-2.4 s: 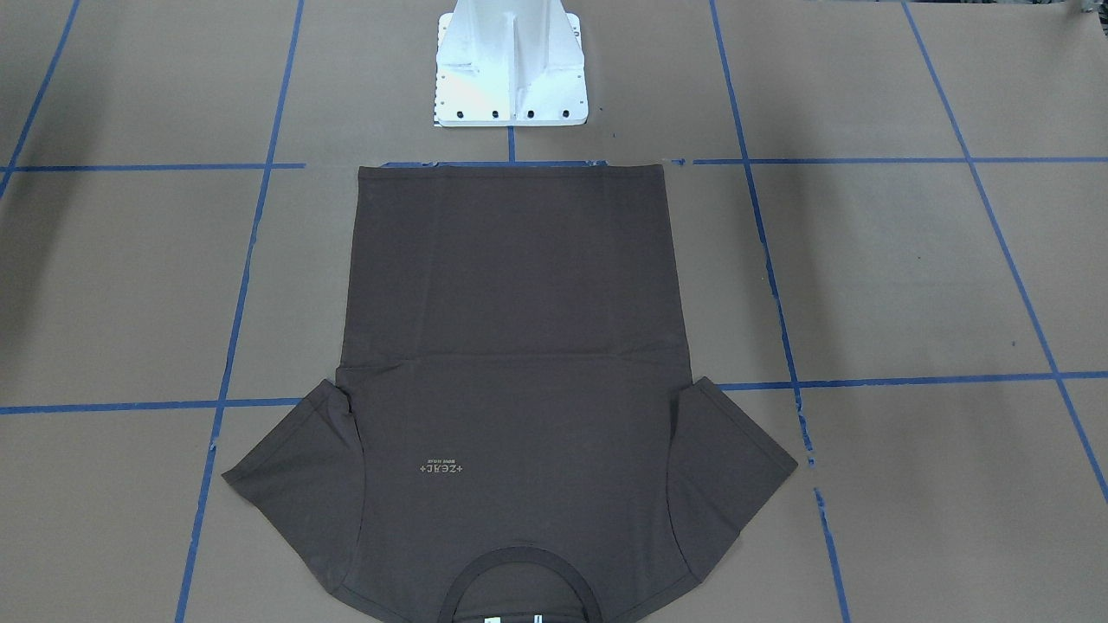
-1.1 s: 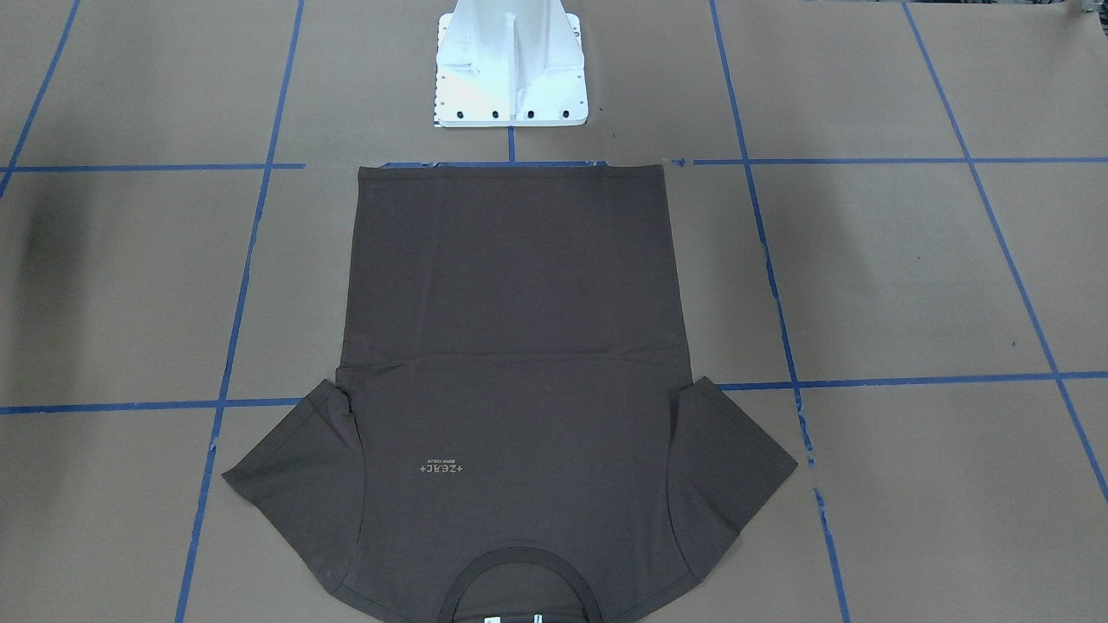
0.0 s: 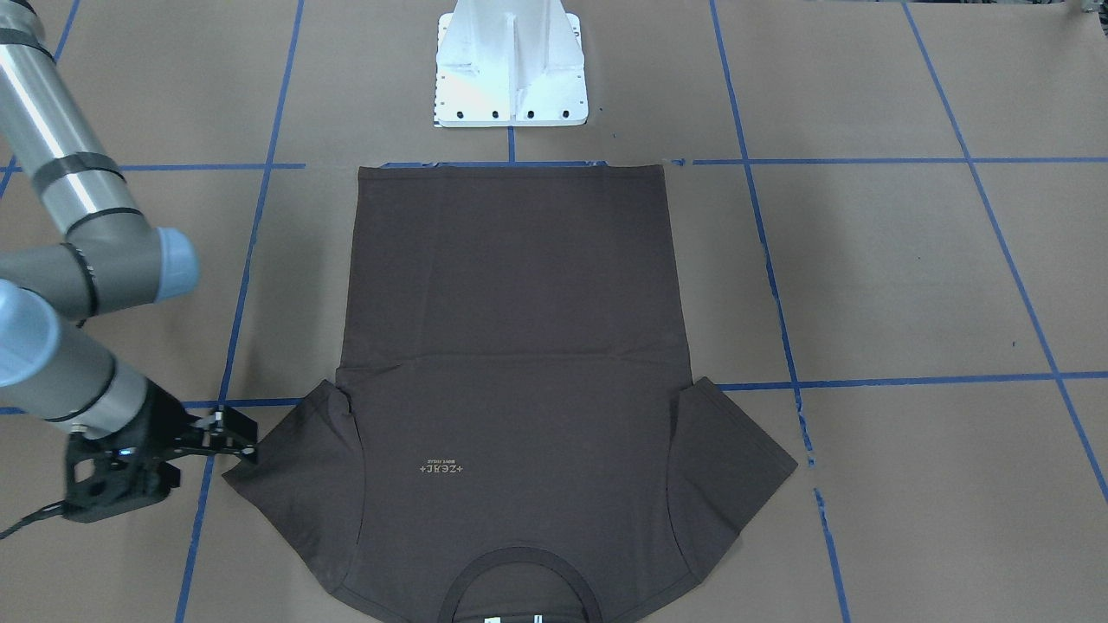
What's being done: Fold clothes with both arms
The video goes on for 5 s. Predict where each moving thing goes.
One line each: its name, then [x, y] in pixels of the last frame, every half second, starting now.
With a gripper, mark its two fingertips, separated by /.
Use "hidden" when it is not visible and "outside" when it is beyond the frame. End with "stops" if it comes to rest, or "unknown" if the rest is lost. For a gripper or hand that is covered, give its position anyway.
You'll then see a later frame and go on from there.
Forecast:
robot's left gripper: outside outside outside outside outside outside outside outside [994, 356]/[925, 333] [868, 333]/[805, 301] [828, 333]/[767, 305]
robot's right gripper: [248, 457]/[177, 477] [276, 461]/[209, 477] [267, 464]/[207, 477] [248, 474]/[236, 476] [272, 473]/[271, 474] [372, 461]/[371, 461] [436, 468]/[435, 468] [451, 462]/[410, 470] [401, 434]/[327, 440] [340, 411]/[260, 412] [294, 371]/[213, 373]

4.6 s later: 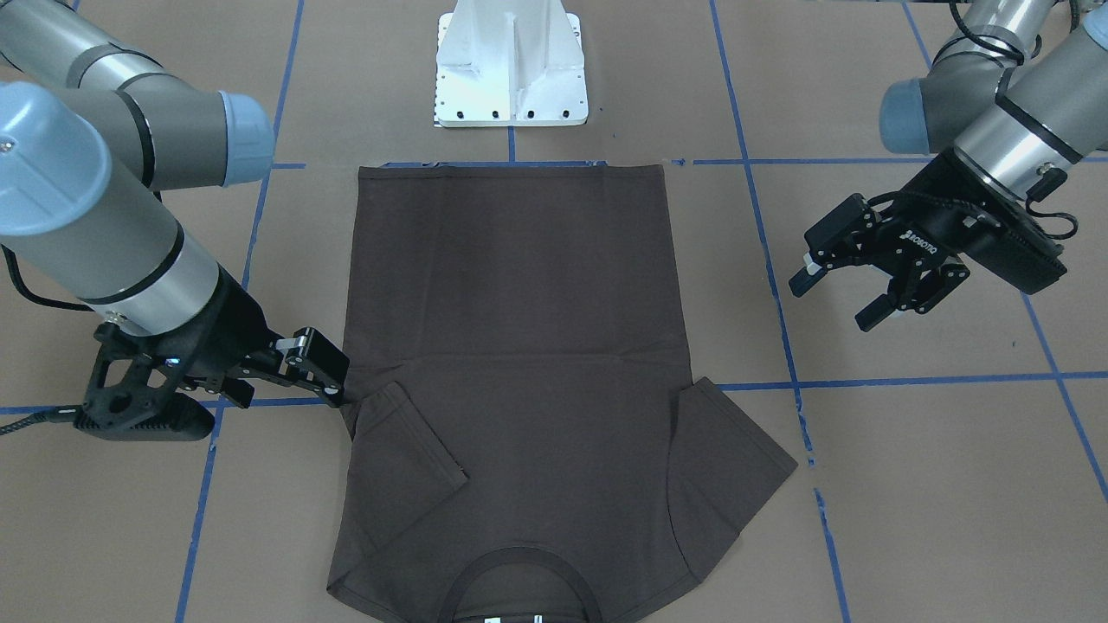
robot's left gripper: [854, 326]/[792, 295] [807, 338]/[747, 313] [790, 388]/[730, 381] [812, 426]/[752, 431] [809, 438]/[750, 445] [806, 453]/[749, 461] [808, 455]/[754, 463] [808, 460]/[765, 466] [797, 464]/[773, 468] [780, 467]/[779, 467] [734, 473]/[733, 473]
robot's right gripper: [334, 398]/[252, 399] [273, 360]/[193, 362] [220, 331]/[143, 334] [226, 320]/[151, 325] [233, 313]/[157, 319] stops

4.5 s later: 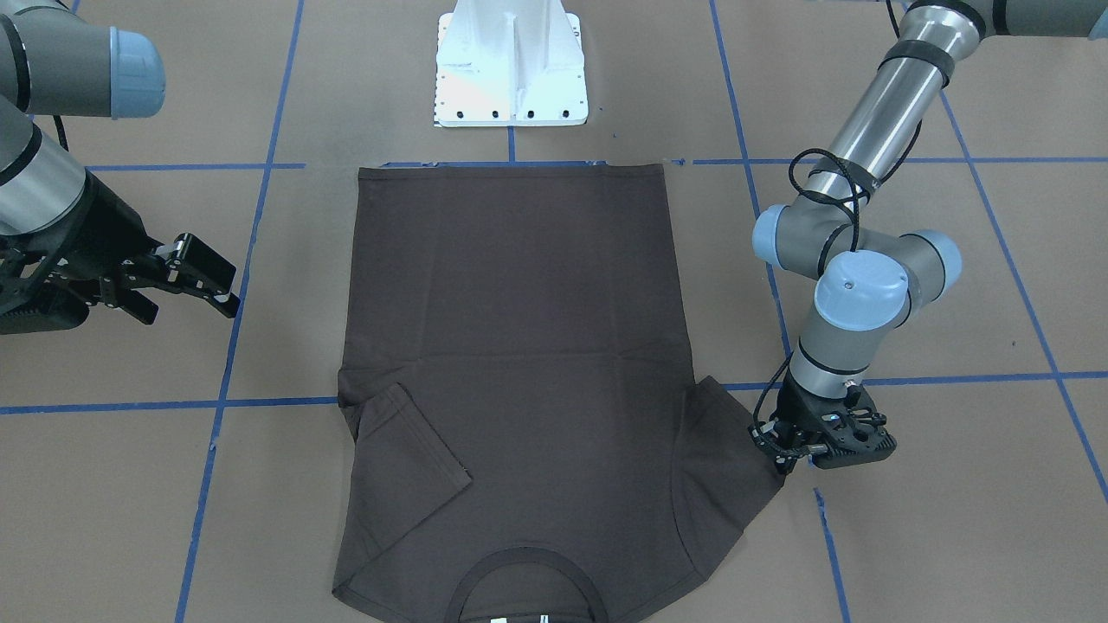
robot's left gripper: [781, 467]/[779, 467] [735, 473]/[733, 473] [623, 475]/[622, 475] [606, 474]/[602, 475] [608, 453]/[558, 460] [639, 377]/[578, 379] [686, 294]/[623, 289] [689, 277]/[625, 271] stops
robot's right gripper: [233, 310]/[158, 316] [230, 310]/[154, 316] [225, 310]/[151, 315] [222, 313]/[148, 317] [216, 311]/[143, 314] [250, 264]/[181, 268] [335, 211]/[278, 213] [379, 167]/[328, 168] [381, 168]/[331, 168] [381, 171]/[336, 170] [373, 171]/[354, 171]

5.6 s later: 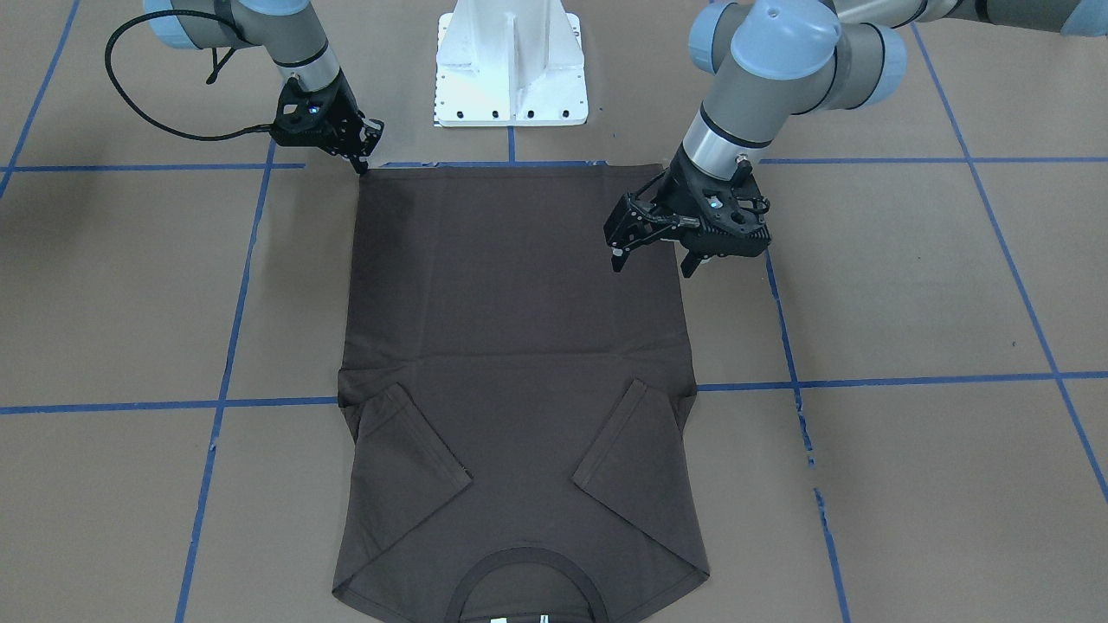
dark brown T-shirt: [518, 400] [518, 400] [518, 400] [518, 400] [518, 400] [518, 400] [518, 400] [518, 399] [518, 398] [514, 392] [494, 334]
robot's left gripper: [681, 275]/[617, 270] [677, 269]/[614, 265] [659, 223]/[604, 226] [675, 162]/[629, 173] [677, 163]/[636, 179] [673, 163]/[635, 180] [669, 165]/[635, 181] [666, 169]/[640, 182] [645, 172]/[644, 172] [640, 163]/[639, 164] [628, 103]/[627, 103]
robot's right gripper: [363, 172]/[362, 172] [362, 170]/[362, 170] [360, 161]/[359, 161] [362, 159]/[362, 159] [365, 155]/[364, 155] [365, 155]/[364, 155] [362, 157]/[361, 157] [358, 159]/[358, 159] [358, 159]/[357, 159] [348, 145]/[348, 145] [346, 87]/[346, 87]

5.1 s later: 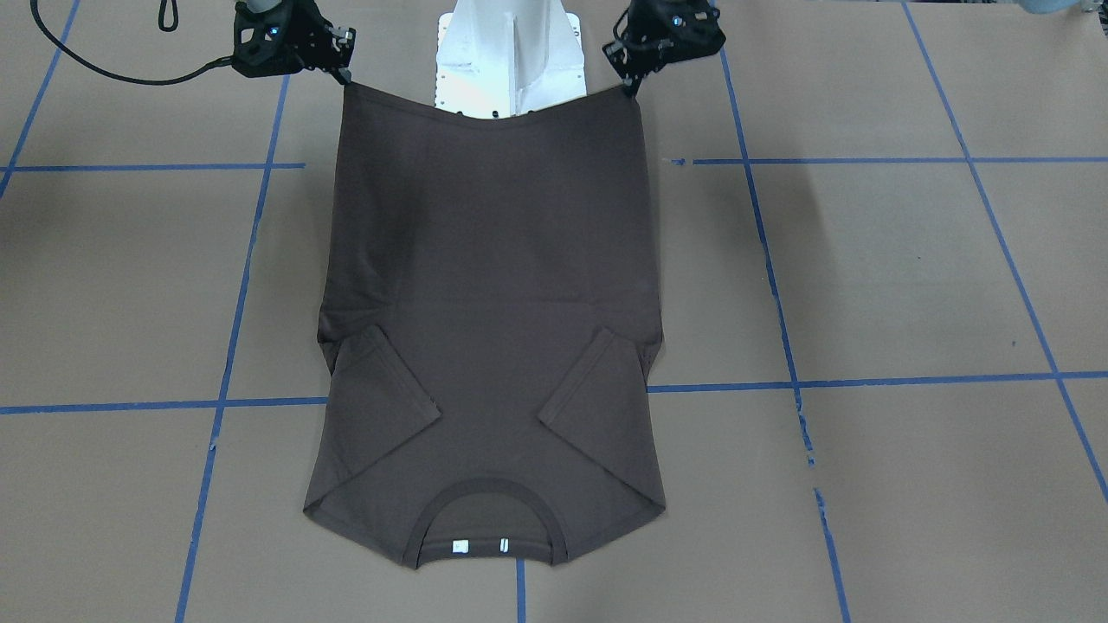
dark brown T-shirt: [492, 327] [500, 262] [500, 276] [501, 302] [502, 341] [503, 348] [505, 355] stops
robot's left gripper: [625, 90]/[624, 90] [611, 26]/[610, 26] [615, 49]/[614, 49] [643, 131]/[642, 131] [673, 258]/[672, 258] [708, 360]/[707, 360] [704, 384]/[703, 385] [703, 394]/[702, 395] [699, 407]/[698, 407] [696, 411]/[695, 411] [710, 403]/[670, 413]
robot's right gripper: [348, 81]/[348, 81] [348, 55]/[347, 55] [345, 91]/[344, 91] [323, 187]/[322, 187] [311, 278]/[311, 278] [314, 350]/[313, 350] [302, 400]/[302, 399] [306, 414]/[306, 414] [306, 421]/[306, 421] [314, 426]/[314, 425] [337, 416]/[297, 403]

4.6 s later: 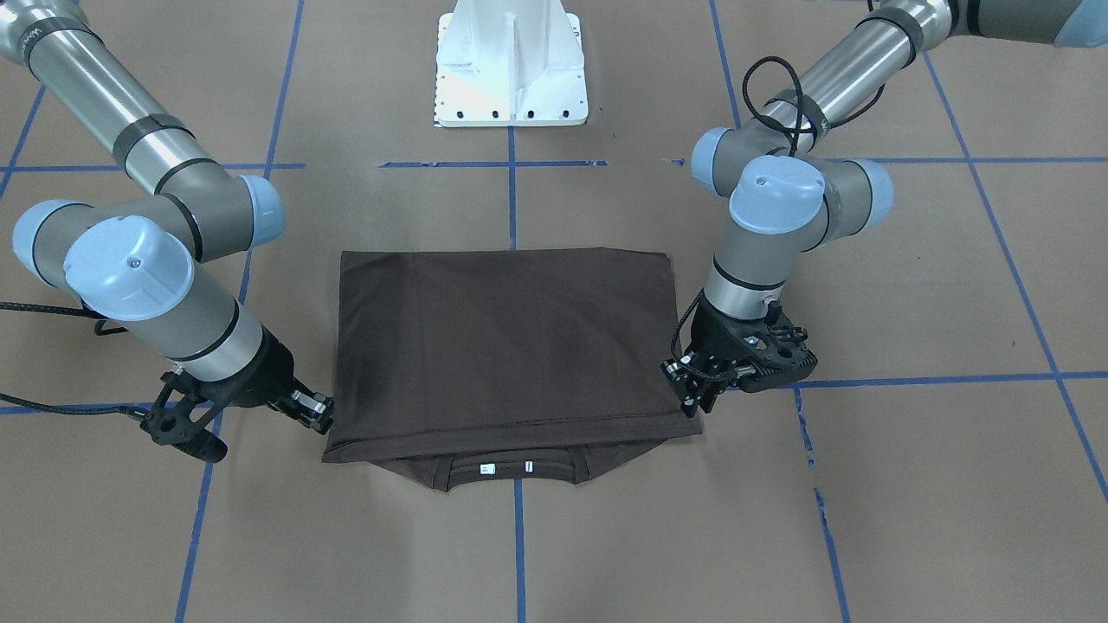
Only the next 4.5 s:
dark brown T-shirt: [509, 360] [509, 360] [509, 360] [509, 360] [509, 360] [509, 360] [502, 348] [469, 292] [451, 255] [448, 241]
robot's left gripper: [698, 410]/[692, 412] [715, 397]/[662, 411] [710, 386]/[652, 399] [708, 384]/[650, 396] [709, 384]/[651, 396] [709, 384]/[651, 396] [709, 384]/[650, 396] [705, 381]/[646, 392] [696, 372]/[637, 381] [681, 317]/[627, 324]
robot's right gripper: [320, 425]/[315, 423] [342, 394]/[294, 382] [348, 288]/[296, 283] [361, 264]/[309, 261] [374, 255]/[325, 253] [364, 255]/[342, 255] [354, 249]/[353, 249] [363, 153]/[362, 153] [392, 66]/[378, 69] [403, 87]/[357, 95]

